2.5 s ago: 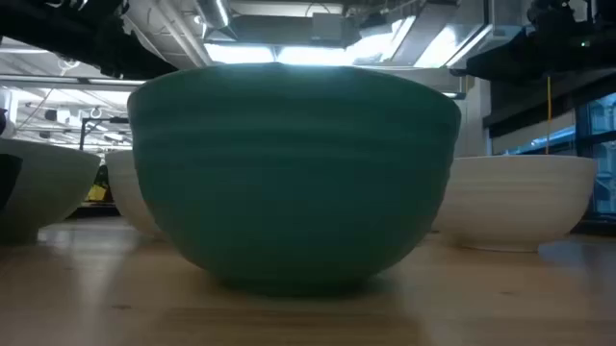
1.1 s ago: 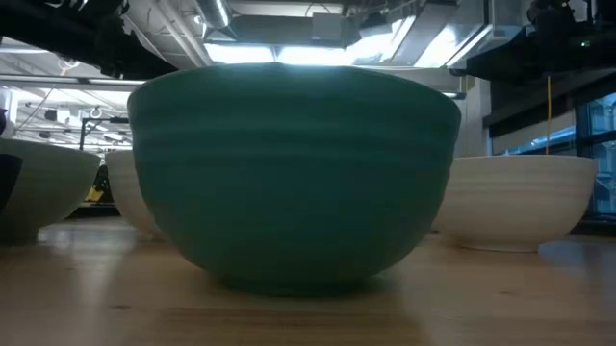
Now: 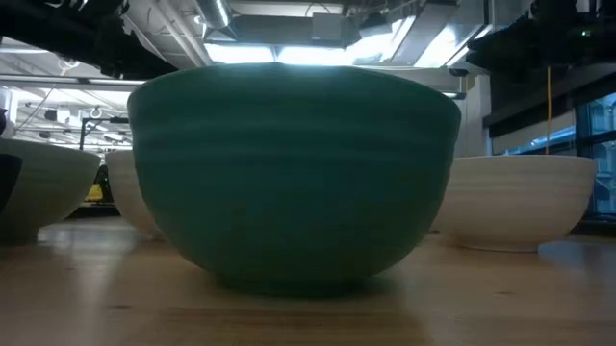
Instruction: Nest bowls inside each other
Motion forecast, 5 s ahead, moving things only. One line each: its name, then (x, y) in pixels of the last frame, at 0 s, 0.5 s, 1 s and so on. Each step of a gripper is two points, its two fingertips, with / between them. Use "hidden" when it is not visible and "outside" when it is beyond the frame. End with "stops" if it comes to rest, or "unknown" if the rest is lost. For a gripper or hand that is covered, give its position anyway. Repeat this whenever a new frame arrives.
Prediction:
white ribbed bowl: hidden hidden hidden hidden hidden hidden hidden hidden hidden (465, 104) (511, 115)
robot's right gripper: (473, 44)/(472, 57) (456, 29)/(457, 43) (432, 56)/(431, 72) (449, 108)/(448, 119) (481, 154)/(479, 160) (487, 179)/(487, 182) (482, 197)/(481, 198) (477, 194)/(477, 194) (453, 135)/(453, 135) (465, 58)/(465, 59) (526, 87)/(526, 87)

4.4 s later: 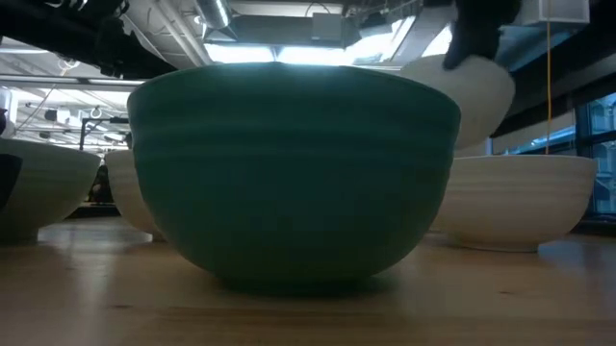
white ribbed bowl: (509, 200) (509, 200) (507, 200) (498, 200) stops
white ribbed bowl: (453, 103) (511, 109) (509, 140) (500, 146) stops
robot's right gripper: (453, 67)/(453, 67) (520, 77)/(520, 78) (500, 88)/(497, 96) (452, 71)/(451, 82) (435, 72)/(436, 82) (391, 60)/(395, 66) (427, 35)/(430, 38) (481, 51)/(481, 51) (447, 54)/(447, 56) (443, 105)/(444, 107) (445, 100)/(446, 101)

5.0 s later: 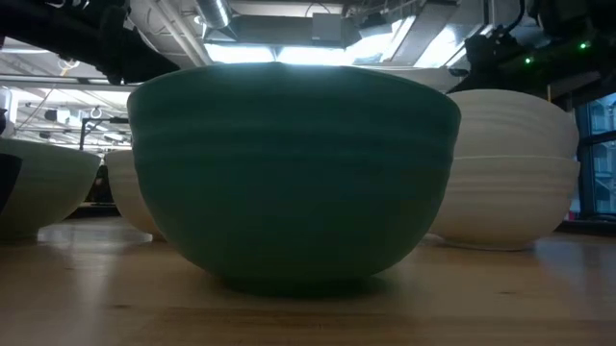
white ribbed bowl: (498, 147) (498, 147) (498, 147) (498, 147) (498, 147) (498, 147) (498, 147) (498, 148) (497, 154) (497, 159) (491, 166)
white ribbed bowl: hidden hidden hidden hidden hidden hidden hidden (306, 88) (377, 75) (449, 62) (476, 72)
robot's left gripper: (179, 79)/(182, 73) (212, 106)/(212, 109) (218, 165)/(215, 169) (213, 181)/(210, 188) (225, 176)/(223, 182) (231, 194)/(229, 197) (249, 175)/(249, 176) (307, 30)/(307, 30) (371, 3)/(371, 3) outside (480, 48)/(480, 48)
robot's right gripper: (445, 100)/(446, 101) (444, 97)/(445, 99) (441, 96)/(442, 97) (441, 96)/(442, 98) (442, 99)/(443, 100) (442, 99)/(443, 101) (442, 99)/(443, 101) (442, 99)/(443, 101) (445, 112)/(446, 114) (448, 123)/(449, 124) (446, 117)/(447, 119)

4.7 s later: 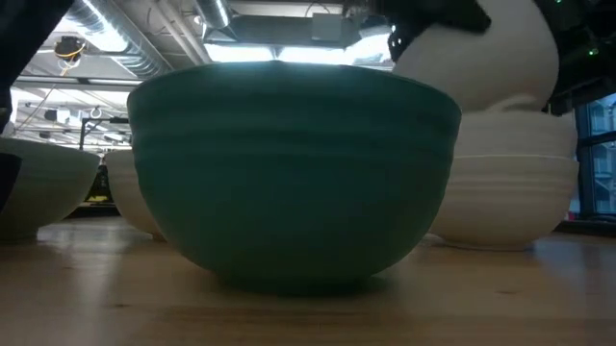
white ribbed bowl: (496, 200) (487, 200) (478, 199) (472, 199) stops
white ribbed bowl: (497, 161) (488, 168) (479, 175) (472, 181) stops
white ribbed bowl: (477, 57) (475, 81) (473, 106) (472, 126) stops
robot's left gripper: (482, 23)/(482, 23) (480, 61)/(480, 61) (480, 85)/(483, 81) (479, 87)/(485, 75) (512, 53)/(523, 32) (541, 3)/outside outside outside outside (194, 94)/(183, 76) (150, 103)/(128, 85)
robot's right gripper: (447, 121)/(448, 123) (445, 115)/(446, 116) (445, 115)/(446, 116) (444, 114)/(445, 116) (444, 114)/(445, 116) (444, 113)/(445, 115) (449, 91)/(449, 93) (455, 81)/(455, 83) stops

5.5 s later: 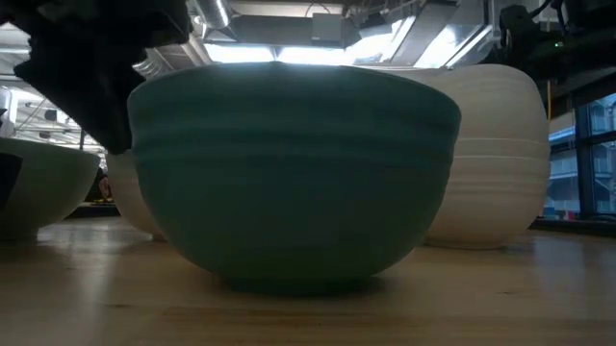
white ribbed bowl: (472, 199) (472, 199) (472, 199) (472, 199) (472, 199) (472, 199) (473, 199) (467, 199) (458, 199) stops
white ribbed bowl: (472, 181) (472, 181) (472, 181) (472, 181) (472, 181) (472, 181) (473, 181) (467, 181) (458, 181) stops
white ribbed bowl: (472, 126) (472, 126) (472, 126) (472, 126) (472, 126) (472, 126) (473, 136) (466, 145) (458, 154) (451, 162) (452, 163)
white ribbed bowl: (172, 193) (177, 192) hidden (261, 62) (365, 24) (426, 39) (454, 36) (456, 66) (450, 104) (447, 136) (451, 143)
robot's left gripper: (142, 159)/(119, 151) (155, 178)/(145, 176) (204, 144)/(204, 144) (258, 38)/(258, 38) outside outside outside (457, 18)/(457, 17) (457, 75)/(457, 75) (459, 104)/(461, 100) (466, 67)/(470, 52)

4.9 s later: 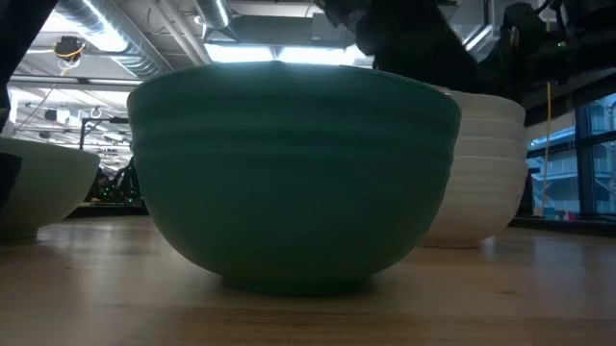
pale green bowl: (19, 189) (19, 189) (19, 189) (19, 189) (19, 189) (19, 189) (19, 188) (20, 184) (23, 184) (28, 184) (34, 185)
robot's left gripper: (465, 83)/(469, 71) (425, 16)/(427, 1) outside (275, 1)/outside (174, 111)/(168, 103) (101, 119)/(88, 110) (89, 143)/(73, 137) (94, 164)/(77, 161) (99, 164)/(83, 161) (108, 164)/(92, 161) (116, 164)/(101, 160)

